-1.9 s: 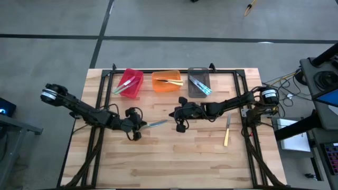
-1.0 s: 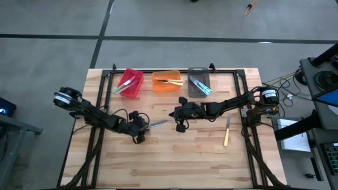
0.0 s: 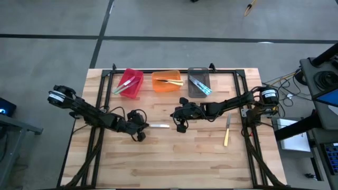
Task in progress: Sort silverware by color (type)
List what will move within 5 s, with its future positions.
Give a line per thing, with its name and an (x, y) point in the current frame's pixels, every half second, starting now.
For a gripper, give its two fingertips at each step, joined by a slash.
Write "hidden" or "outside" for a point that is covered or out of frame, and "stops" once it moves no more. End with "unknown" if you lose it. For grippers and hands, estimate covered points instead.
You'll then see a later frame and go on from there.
robot's left gripper: (149, 125)/(149, 125) (149, 126)/(149, 126) (147, 125)/(148, 126) (146, 124)/(147, 128) (147, 125)/(147, 129) (147, 125)/(147, 126) (146, 125)/(146, 125) (143, 126)/(143, 126) (137, 130)/(137, 130) (141, 125)/(141, 127) (143, 122)/(143, 127)
robot's right gripper: (170, 116)/(170, 116) (170, 115)/(170, 115) (170, 115)/(170, 115) (170, 116)/(170, 116) (170, 118)/(170, 118) (171, 119)/(171, 119) (171, 121)/(171, 121) (176, 115)/(176, 115) (177, 122)/(177, 122) (162, 124)/(162, 124) (162, 127)/(162, 127)

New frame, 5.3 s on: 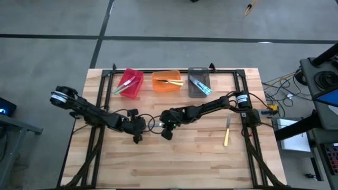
robot's right gripper: (162, 127)/(162, 127) (162, 127)/(162, 127) (165, 122)/(165, 122) (167, 119)/(167, 119) (175, 114)/(175, 114) (174, 115)/(174, 115) stops

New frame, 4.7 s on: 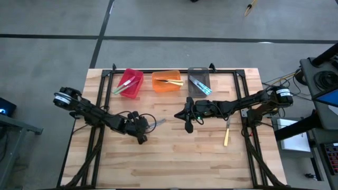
robot's left gripper: (146, 127)/(146, 127) (146, 126)/(146, 126) (146, 127)/(146, 127) (144, 125)/(144, 130) (148, 125)/(148, 130) (148, 128)/(148, 129) (148, 128)/(148, 128) (150, 132)/(150, 132) (152, 132)/(152, 132) (152, 136)/(152, 136) (149, 133)/(149, 134)

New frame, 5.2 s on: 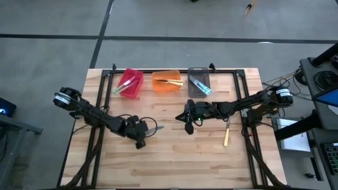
robot's left gripper: (145, 131)/(146, 134) (144, 129)/(145, 134) (144, 131)/(144, 131) (147, 131)/(147, 131) (145, 133)/(145, 133) (144, 149)/(144, 149) (144, 137)/(144, 141) (144, 132)/(146, 138) (146, 133)/(148, 138) (147, 135)/(147, 136) (146, 134)/(146, 134)
robot's right gripper: (175, 118)/(175, 118) (175, 119)/(175, 119) (175, 119)/(175, 119) (176, 120)/(176, 120) (176, 122)/(176, 122) (176, 127)/(176, 127) stops

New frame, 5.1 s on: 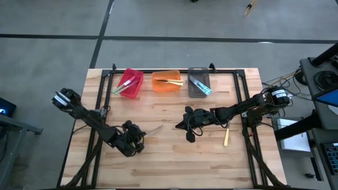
green-handled knife: (149, 133) (147, 131) (147, 131) (146, 131) (145, 132) (145, 132) (145, 132) (145, 132) (144, 132) (145, 132) (145, 127)
robot's left gripper: (146, 133)/(146, 133) (144, 134)/(144, 134) (139, 135)/(139, 135) (134, 137)/(134, 137) (137, 134)/(138, 136) (137, 132)/(138, 138) (139, 130)/(140, 136) (141, 130)/(143, 135) (141, 133)/(142, 134) (141, 134)/(141, 135) (141, 130)/(141, 131)
robot's right gripper: (175, 127)/(175, 127) (175, 127)/(175, 127) (166, 123)/(166, 123) (160, 124)/(160, 124) (155, 125)/(156, 125) (156, 125)/(156, 125) (156, 125)/(156, 125) (156, 125)/(156, 125) (156, 125)/(156, 125) (156, 125)/(156, 124) (158, 130)/(158, 130)

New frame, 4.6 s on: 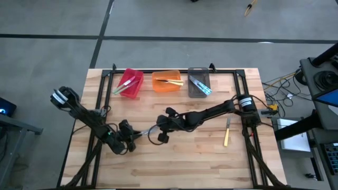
green-handled knife: (145, 132) (145, 125) (139, 105) (126, 86) stops
robot's left gripper: (141, 133)/(141, 134) (141, 129)/(141, 130) (138, 111)/(138, 112) (121, 86)/(121, 87) (119, 83)/(119, 84) (123, 82)/(124, 83) (123, 83)/(124, 83) (127, 92)/(128, 93) (140, 107)/(141, 108) (140, 117)/(141, 119) (142, 119)/(143, 120)
robot's right gripper: (157, 125)/(157, 125) (159, 131)/(159, 131) (166, 128)/(166, 128) (171, 127)/(171, 127) (171, 126)/(171, 126) (171, 126)/(171, 126) (171, 126)/(171, 126) (173, 126)/(173, 126) (190, 129)/(190, 129) (208, 132)/(208, 132) (218, 129)/(218, 129)

